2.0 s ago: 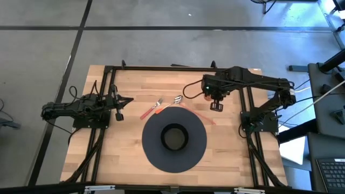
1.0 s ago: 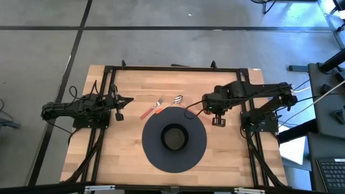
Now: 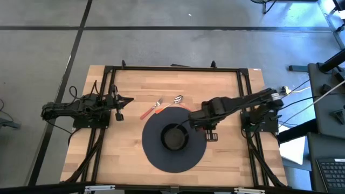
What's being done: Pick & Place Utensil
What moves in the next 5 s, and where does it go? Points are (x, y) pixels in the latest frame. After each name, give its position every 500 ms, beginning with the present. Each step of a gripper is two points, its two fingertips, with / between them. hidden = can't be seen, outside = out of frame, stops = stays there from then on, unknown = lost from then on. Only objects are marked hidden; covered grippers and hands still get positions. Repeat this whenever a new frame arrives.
robot's right gripper: (206, 126)/(205, 126) (197, 129)/(197, 129) (194, 129)/(194, 129) (194, 131)/(194, 131) (194, 132)/(194, 131) (192, 132)/(192, 132) (194, 133)/(194, 132) (195, 134)/(195, 131) (193, 128)/(194, 121) (199, 107)/(199, 103) (209, 106)/(209, 105)

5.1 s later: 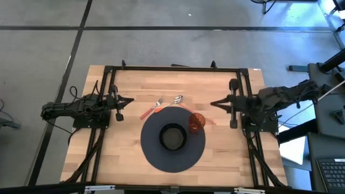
robot's right gripper: (211, 104)/(211, 104) (208, 114)/(208, 114) (207, 105)/(208, 105) (206, 101)/(206, 101) (207, 101)/(207, 101) (207, 101)/(207, 101) (207, 101)/(207, 101) (207, 102)/(207, 101) (209, 105)/(210, 104) (211, 113)/(211, 112) (209, 120)/(210, 114)

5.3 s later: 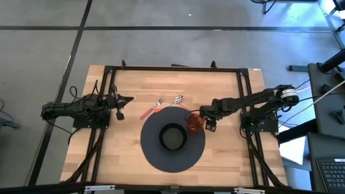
red translucent cup: (195, 123) (195, 123) (195, 123) (195, 123) (195, 123) (195, 123) (194, 124) (193, 125) (191, 127) stops

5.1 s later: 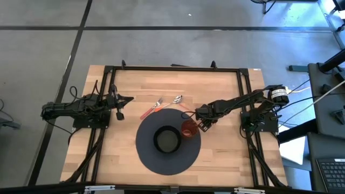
pink plastic knife: (197, 114) (197, 114) (197, 112) (199, 106) (200, 100) (202, 99) (204, 101) (203, 105) (199, 106) (182, 108) (176, 109)
robot's left gripper: (134, 98)/(134, 98) (134, 98)/(134, 98) (134, 98)/(134, 98) (134, 98)/(134, 98) (134, 98)/(134, 98) (134, 98)/(134, 98) (134, 98)/(134, 98) (133, 99)/(133, 99) (135, 97)/(135, 100) (156, 89)/(157, 99) (172, 95)/(171, 106)
robot's right gripper: (205, 124)/(210, 119) (206, 123)/(208, 121) (208, 121)/(208, 121) (208, 115)/(209, 115) (209, 106)/(209, 106) (209, 101)/(209, 101) (204, 107)/(204, 107) (204, 107)/(204, 107) (199, 109)/(199, 109) (186, 109)/(186, 108) (184, 109)/(184, 108)

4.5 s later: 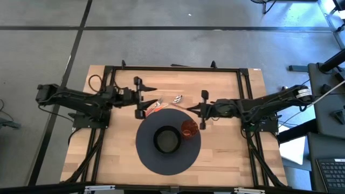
pink plastic knife: (182, 108) (176, 109) (176, 107) (175, 105) stops
robot's left gripper: (156, 89)/(157, 99) (172, 95)/(171, 106) (169, 98)/(168, 109) (168, 98)/(166, 109) (171, 98)/(169, 109) (171, 103)/(170, 107) stops
robot's right gripper: (186, 109)/(186, 108) (184, 109)/(184, 108) (185, 107)/(185, 107) (185, 107)/(185, 107) (183, 105)/(183, 105) (183, 105)/(183, 105) (183, 105)/(183, 105) (184, 107)/(185, 101) (185, 105)/(188, 93) (169, 107)/(170, 94) (163, 109)/(164, 98)

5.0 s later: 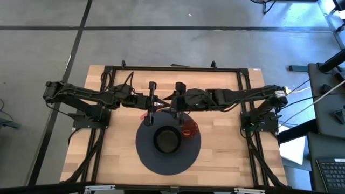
pink plastic knife: (174, 105) (174, 106) (175, 106) (175, 106) (175, 106) (177, 106) (183, 107) (197, 113) (213, 125) (216, 126) (217, 116)
robot's left gripper: (170, 105)/(170, 105) (170, 105)/(170, 105) (170, 106)/(170, 107) (149, 107)/(148, 112) (145, 103)/(145, 103) (135, 102)/(135, 102) stops
robot's right gripper: (163, 109)/(164, 98) (165, 106)/(165, 104) (166, 106)/(166, 106) (166, 107)/(166, 107) (166, 107)/(166, 107) (166, 106)/(166, 106) (167, 104)/(167, 104) (189, 115)/(189, 114) (206, 126)/(206, 126) (212, 125)/(212, 125) (214, 118)/(214, 117)

